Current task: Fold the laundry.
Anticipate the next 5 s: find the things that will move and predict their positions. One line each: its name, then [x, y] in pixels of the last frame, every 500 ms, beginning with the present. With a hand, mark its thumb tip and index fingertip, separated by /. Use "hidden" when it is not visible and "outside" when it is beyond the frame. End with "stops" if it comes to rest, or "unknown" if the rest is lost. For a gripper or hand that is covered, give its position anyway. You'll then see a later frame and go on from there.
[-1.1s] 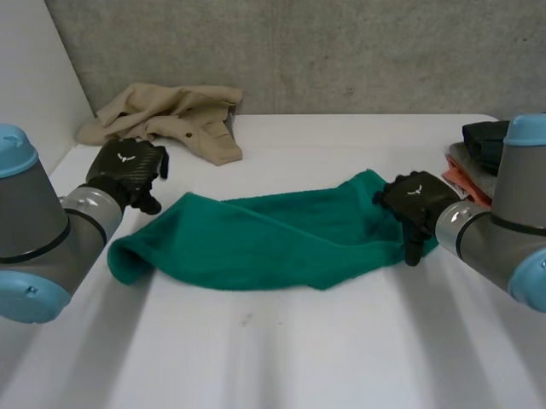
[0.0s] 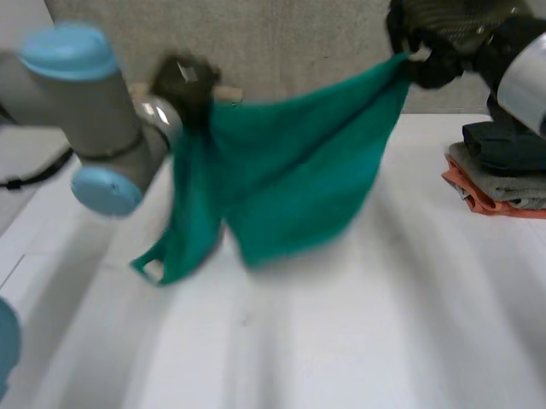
green towel: [277, 175] [276, 69] [269, 207] [286, 190] [304, 174] [277, 197] [240, 229] [233, 233] [271, 194] [266, 217] [268, 217]
left robot hand: [203, 124]/[210, 112] [168, 88]/[177, 69] [170, 221]/[183, 174] [180, 238]/[191, 201] [191, 256]/[200, 227] [186, 239]/[194, 217] [177, 214]/[184, 197] [173, 197]/[181, 183] [177, 193]/[188, 178] [161, 231]/[171, 200] [174, 238]/[185, 216]
right robot hand: [409, 72]/[398, 53] [396, 88]/[386, 68] [374, 257]/[357, 236] [354, 184]/[341, 163] [333, 111]/[324, 90] [345, 130]/[336, 110] [365, 172]/[355, 153] [375, 202]/[364, 184] [371, 215]/[357, 195] [374, 262]/[360, 241] [377, 261]/[364, 240]

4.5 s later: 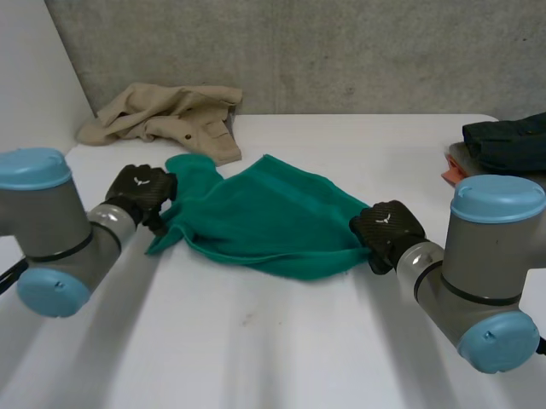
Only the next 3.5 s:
green towel: [266, 217] [268, 217] [265, 185] [268, 133] [281, 123] [283, 134] [286, 181] [289, 228]
left robot hand: [161, 231]/[171, 200] [174, 238]/[185, 216] [149, 163]/[156, 145] [102, 27]/[107, 15] [116, 54]/[125, 47] [129, 148]/[140, 136] [126, 194]/[142, 179] [123, 241]/[144, 223]
right robot hand: [374, 262]/[360, 241] [377, 261]/[364, 240] [420, 190]/[410, 169] [467, 68]/[460, 49] [442, 82]/[433, 67] [440, 158]/[426, 144] [453, 207]/[436, 191] [467, 256]/[446, 238]

